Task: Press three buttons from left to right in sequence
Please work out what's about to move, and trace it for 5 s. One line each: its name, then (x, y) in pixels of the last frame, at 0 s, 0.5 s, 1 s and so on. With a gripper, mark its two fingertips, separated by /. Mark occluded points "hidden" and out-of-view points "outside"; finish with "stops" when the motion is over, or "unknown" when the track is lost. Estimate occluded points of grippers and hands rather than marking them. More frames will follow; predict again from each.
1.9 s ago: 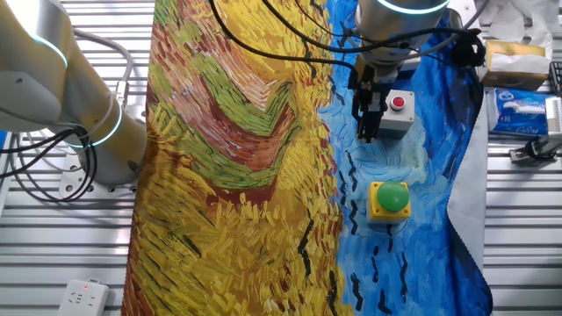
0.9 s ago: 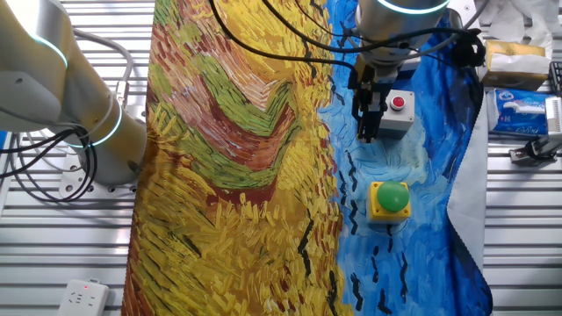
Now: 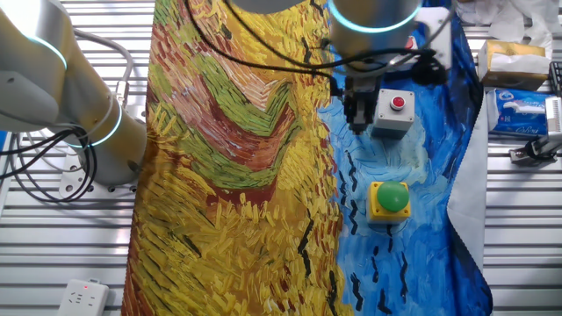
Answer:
gripper: (358, 103)/(357, 131) (358, 114)/(358, 121) (359, 118)/(359, 118) (357, 118)/(357, 118) (358, 118)/(358, 118) (357, 119)/(357, 119) (357, 122)/(357, 122) (357, 162)/(357, 162) (388, 183)/(388, 183) (386, 183)/(386, 183) (389, 187)/(389, 187)

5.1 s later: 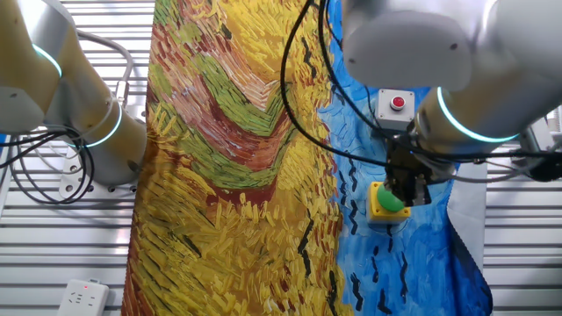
gripper: (389, 188)/(389, 188) (393, 192)/(393, 192) (400, 194)/(400, 194) (401, 197)/(401, 197) (404, 191)/(404, 191) (405, 176)/(405, 176) (395, 152)/(395, 152) (392, 132)/(392, 132) (386, 116)/(386, 116) (384, 109)/(384, 109) (391, 101)/(391, 101)

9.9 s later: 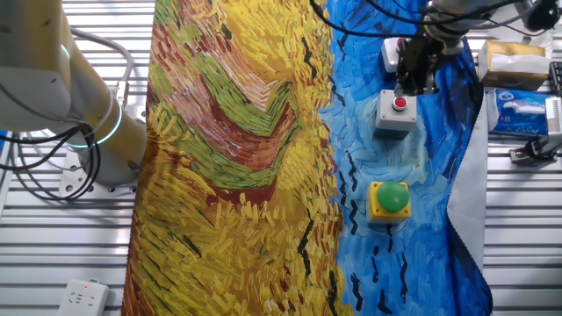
gripper: (399, 96)/(399, 96) (398, 96)/(398, 96) (399, 96)/(399, 96) (407, 78)/(407, 78) (413, 59)/(413, 59) (412, 44)/(412, 44) (411, 44)/(411, 44) (406, 49)/(406, 49) (408, 49)/(408, 49) (408, 49)/(408, 49) (405, 43)/(405, 43)

